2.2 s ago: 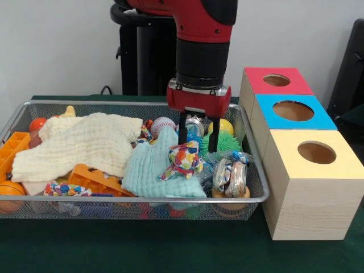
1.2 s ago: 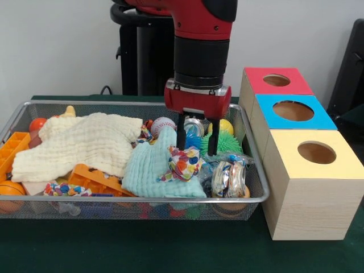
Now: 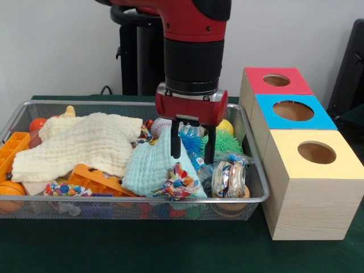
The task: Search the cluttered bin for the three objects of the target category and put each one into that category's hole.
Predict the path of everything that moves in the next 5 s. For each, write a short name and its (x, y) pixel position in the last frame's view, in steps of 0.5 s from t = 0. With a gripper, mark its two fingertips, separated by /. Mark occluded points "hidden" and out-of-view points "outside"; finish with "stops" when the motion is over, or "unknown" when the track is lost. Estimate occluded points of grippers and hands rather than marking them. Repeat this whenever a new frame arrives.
crumpled colorful paper: (179, 183) (179, 183) (179, 184) (180, 185) (182, 186) (184, 187) (189, 186) (224, 167) (229, 155) (218, 149) (219, 141)
crushed silver can: (229, 180) (229, 180) (229, 180) (229, 180) (229, 180) (229, 180) (229, 180) (245, 170) (242, 166) (240, 168) (239, 173)
crushed plastic bottle with blue label: (229, 160) (229, 160) (229, 160) (229, 160) (229, 160) (229, 160) (229, 160) (226, 155) (221, 150) (208, 143) (205, 142)
gripper: (197, 163)/(172, 159) (186, 175)/(162, 170) (188, 185)/(165, 181) (189, 194)/(166, 190) (178, 193)/(177, 193) (178, 193)/(178, 193) (192, 187)/(192, 187) (223, 161)/(223, 161) (219, 155)/(219, 155) (205, 149)/(205, 149) (214, 141)/(214, 141)

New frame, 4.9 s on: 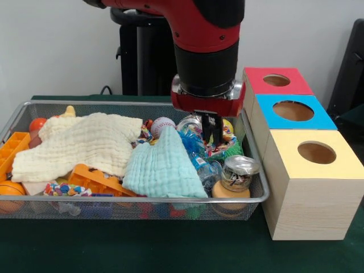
crumpled colorful paper: (217, 142) (230, 139) (245, 148) (242, 206) (219, 263) (215, 262) stops
gripper: (209, 142)/(209, 142) (225, 140)/(225, 140) (242, 138)/(242, 138) (269, 133)/(243, 130) (281, 127)/(255, 123) (277, 140)/(250, 135) (234, 210)/(209, 203) (221, 246)/(199, 238) (223, 248)/(201, 240) (219, 246)/(197, 238) (242, 226)/(219, 219)

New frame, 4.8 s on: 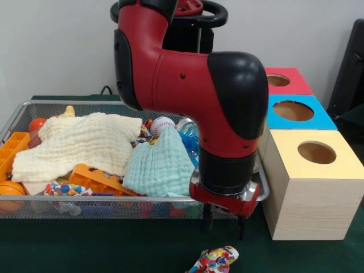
crumpled colorful paper: (215, 262) (215, 262) (215, 262) (215, 262) (215, 262) (215, 262) (215, 262) (215, 262) (214, 262) (214, 264) (224, 264)
gripper: (233, 234)/(210, 226) (252, 230)/(227, 223) (259, 236)/(232, 229) (256, 237)/(229, 230) (228, 262)/(200, 253) (214, 268)/(187, 259) (214, 264)/(188, 255) (212, 258)/(187, 250) (209, 256)/(185, 248) (209, 261)/(185, 252) (228, 266)/(203, 258)

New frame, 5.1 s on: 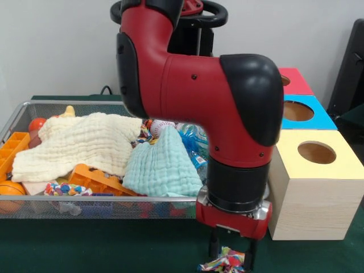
crumpled colorful paper: (227, 264) (232, 263) (241, 260) (248, 231) (259, 173) (286, 123) (326, 73) (338, 75) (315, 100) (304, 104) (295, 104)
gripper: (243, 266)/(218, 259) (236, 263)/(236, 263) (236, 262)/(236, 262) (243, 212)/(243, 212) (259, 155)/(259, 155) (293, 98)/(293, 98) (331, 56)/(331, 56) (324, 76)/(324, 76) (298, 97)/(298, 97) (294, 95)/(294, 95) (284, 96)/(284, 96)

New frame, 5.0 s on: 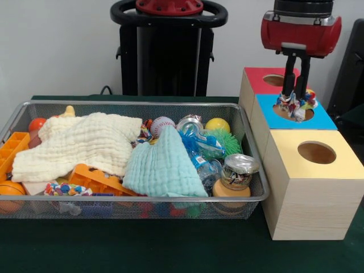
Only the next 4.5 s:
crumpled colorful paper: (296, 104) (286, 110) (291, 117) (303, 125) (312, 134) (326, 102) (338, 99) (338, 100) stops
gripper: (288, 95)/(288, 95) (278, 101)/(278, 101) (284, 110)/(284, 110) (304, 120)/(304, 120) (308, 126)/(308, 126) (320, 98)/(320, 98) (332, 90)/(332, 90) (331, 92)/(331, 92) stops

